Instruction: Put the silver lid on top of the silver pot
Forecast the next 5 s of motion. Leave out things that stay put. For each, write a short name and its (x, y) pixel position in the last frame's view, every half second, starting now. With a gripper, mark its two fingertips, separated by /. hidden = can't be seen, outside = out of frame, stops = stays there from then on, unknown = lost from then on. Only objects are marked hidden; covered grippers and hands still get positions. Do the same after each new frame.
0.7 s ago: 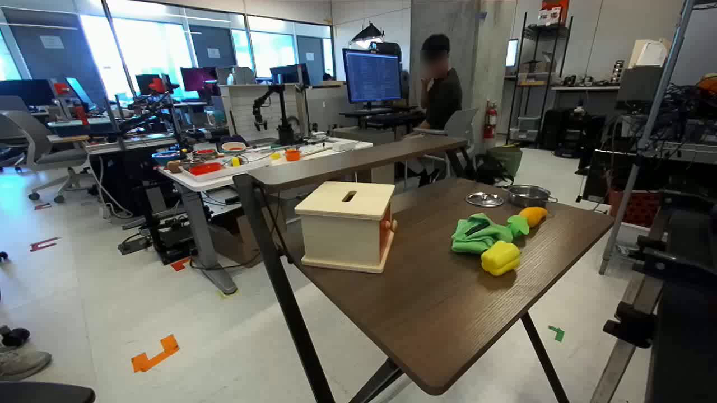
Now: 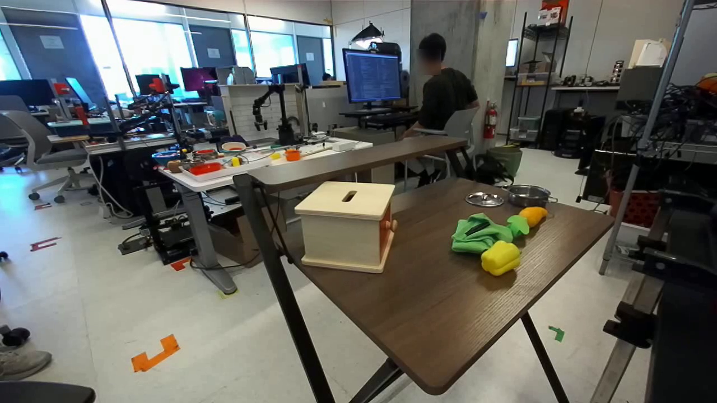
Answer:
silver lid: (485, 199) (485, 199) (485, 199) (485, 199) (485, 199) (485, 199) (485, 199) (482, 193) (477, 181) (496, 179) (531, 182)
gripper: outside (531, 70)/(506, 69) (506, 142)/(480, 148) (503, 172)/(478, 180) (502, 177)/(478, 185) (503, 186)/(478, 193) (499, 194)/(481, 200) (487, 196)/(482, 197) (480, 185)/(475, 186) (493, 169)/(488, 171) (535, 180)/(530, 182)

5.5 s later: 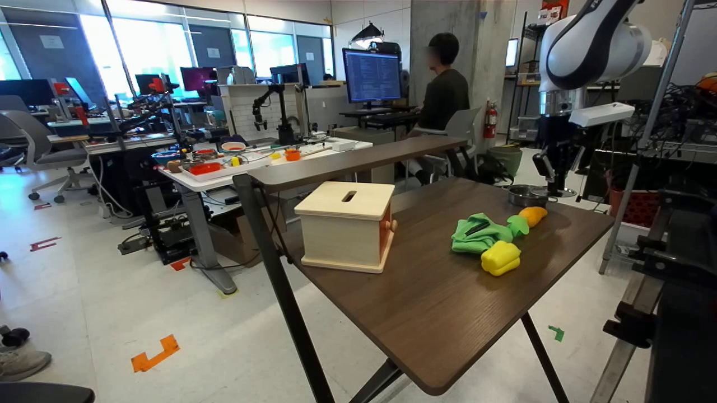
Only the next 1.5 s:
silver lid: (555, 191) (545, 186) (535, 187) (528, 190)
gripper: (559, 189)/(554, 191) (552, 183)/(546, 185) (542, 184)/(537, 185) (533, 189)/(527, 190)

